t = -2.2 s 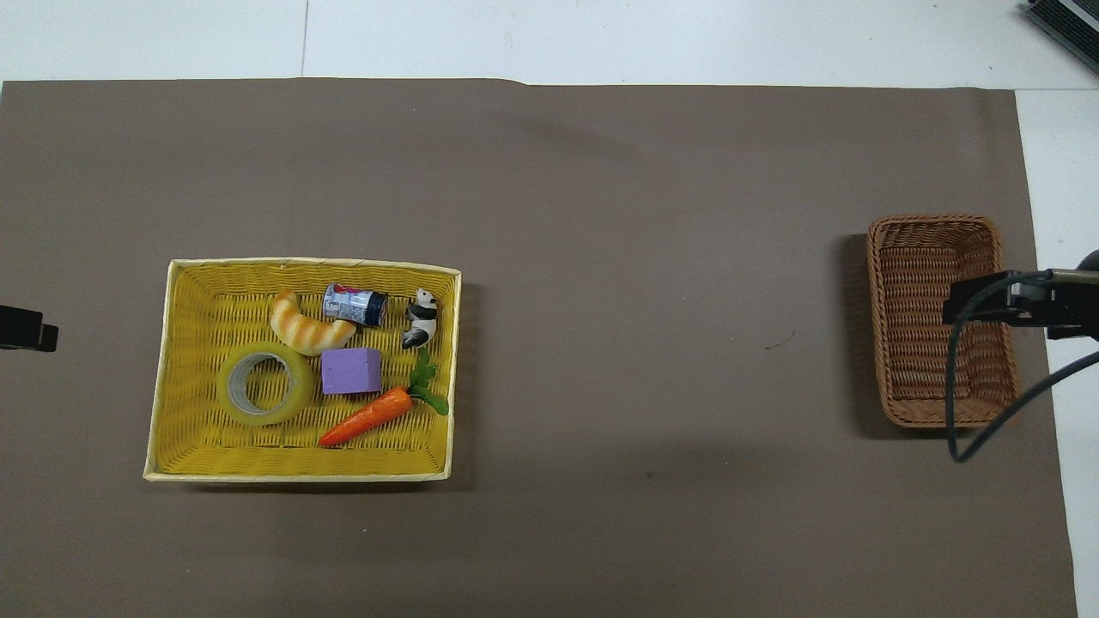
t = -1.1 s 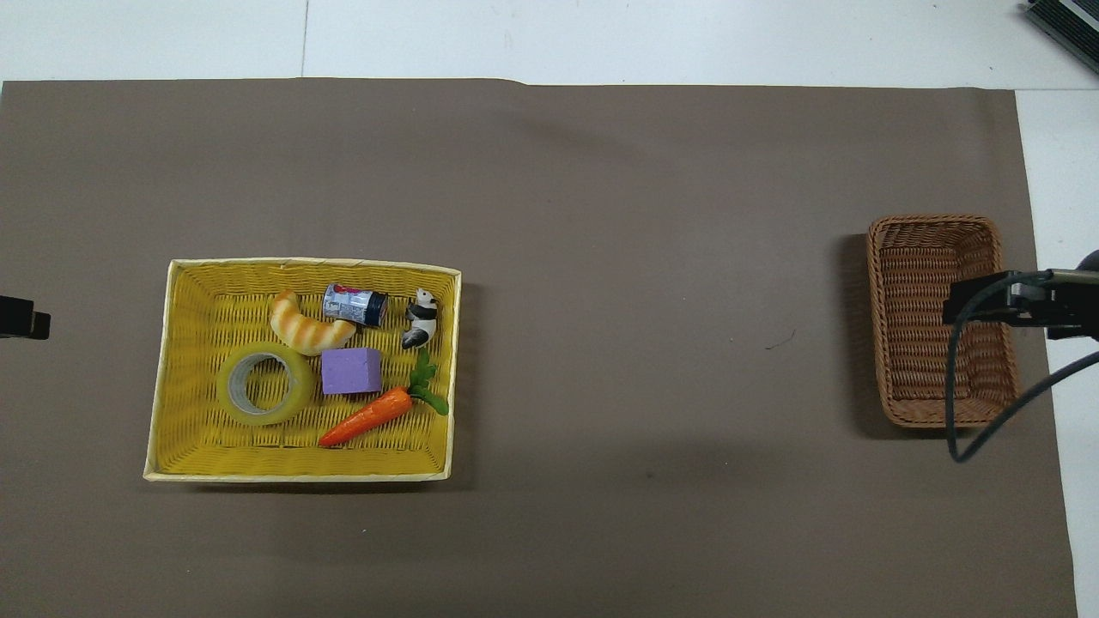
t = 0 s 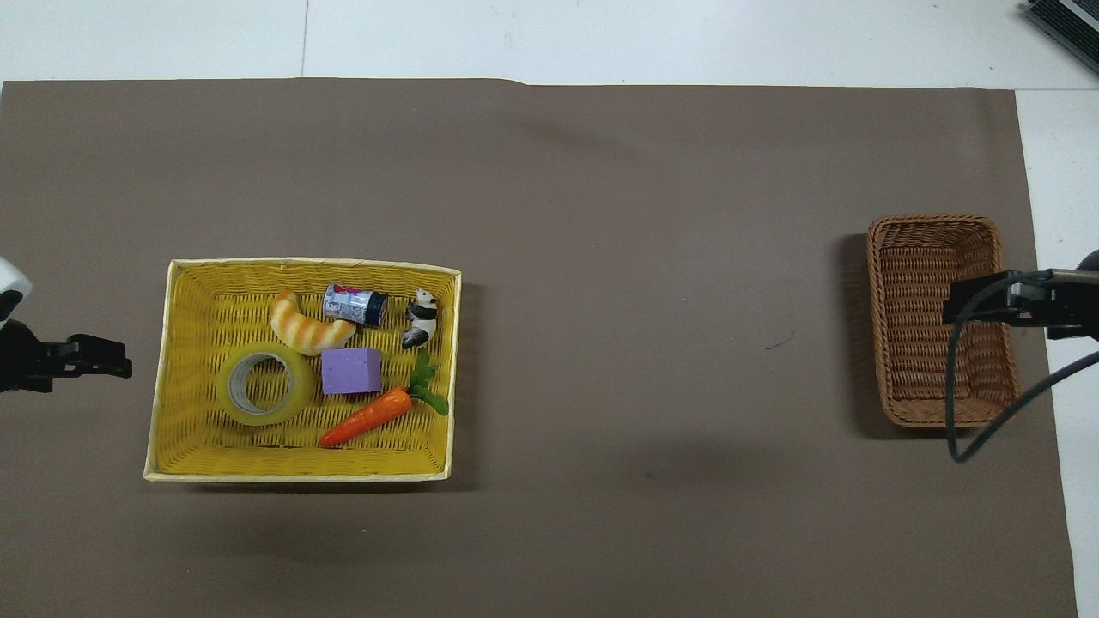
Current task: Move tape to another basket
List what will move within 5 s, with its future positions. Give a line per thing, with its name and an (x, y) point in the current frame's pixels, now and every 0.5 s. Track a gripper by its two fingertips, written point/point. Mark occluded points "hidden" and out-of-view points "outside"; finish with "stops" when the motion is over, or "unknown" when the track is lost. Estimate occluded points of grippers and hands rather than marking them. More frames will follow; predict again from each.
yellow tape roll: (264, 383) (264, 383) (264, 383) (264, 383) (268, 392) (272, 405) (263, 387) (271, 326) (341, 315) (458, 317) (528, 337)
robot's left gripper: (123, 364)/(48, 379) (165, 372)/(97, 389) (223, 366)/(155, 385) (251, 391)/(187, 408) (254, 416)/(234, 420) (247, 415)/(230, 418) (231, 396)/(214, 399) (250, 336)/(233, 340) (334, 321)/(316, 327) (446, 352)/(428, 361) (507, 362)/(490, 372)
robot's right gripper: (1050, 324)/(951, 311) (1049, 324)/(950, 311) (1047, 311)/(949, 311) (1048, 310)/(950, 312) (1045, 304)/(948, 307) (1045, 304)/(947, 307) (1041, 303)/(944, 306) (1015, 304)/(922, 306) (885, 292)/(812, 292) (768, 274)/(711, 268) (719, 284)/(666, 288)

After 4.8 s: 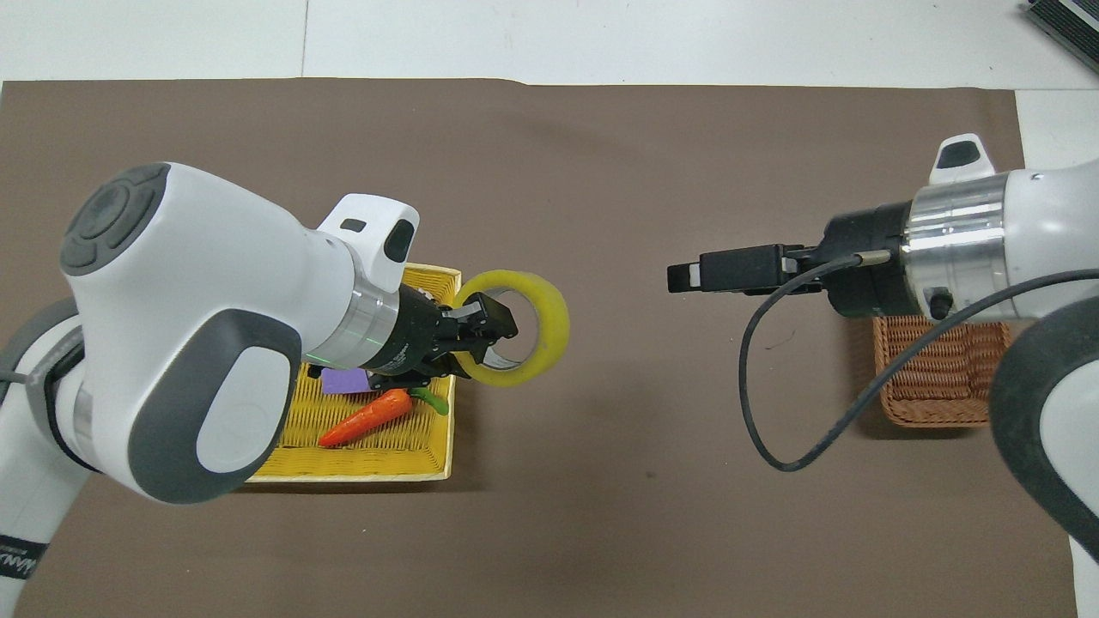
yellow tape roll: (510, 328) (548, 346) (572, 361) (601, 348) (612, 339) (641, 331) (697, 318) (821, 303) (936, 304) (948, 304) (938, 307)
robot's left gripper: (490, 355)/(473, 365) (520, 365)/(503, 374) (547, 379)/(528, 382) (570, 364)/(551, 367) (579, 355)/(560, 358) (607, 347)/(571, 354) (576, 313)/(503, 337) (388, 247)/(326, 284) (251, 220)/(188, 262) (198, 227)/(119, 262) (199, 245)/(118, 279)
robot's right gripper: (732, 280)/(676, 279) (707, 287)/(656, 295) (660, 301)/(612, 310) (662, 334)/(617, 348) (653, 337)/(621, 345) (666, 332)/(642, 334) (704, 319)/(704, 319) (833, 304)/(833, 304) (955, 306)/(955, 306) (961, 305)/(961, 305) (949, 308)/(947, 307)

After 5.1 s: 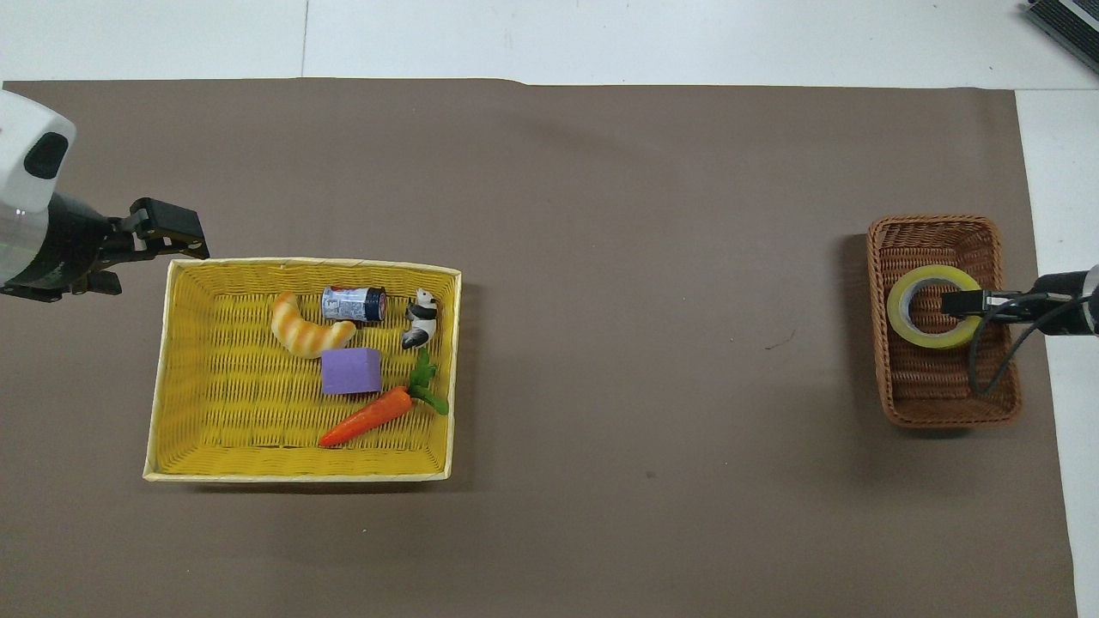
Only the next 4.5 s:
robot's left gripper: (198, 247)/(117, 280) (119, 263)/(32, 293) (108, 312)/(16, 341) (109, 319)/(16, 348) (99, 317)/(6, 348) (99, 318)/(2, 347) (88, 316)/outside stops
robot's right gripper: (949, 308)/(944, 307) (972, 304)/(936, 298) (1026, 235)/(969, 236) (998, 230)/(929, 231) (943, 268)/(867, 253) (1033, 287)/(940, 270) (1058, 313)/(958, 299) (1083, 317)/(978, 310) outside/(997, 327) outside/(995, 331)

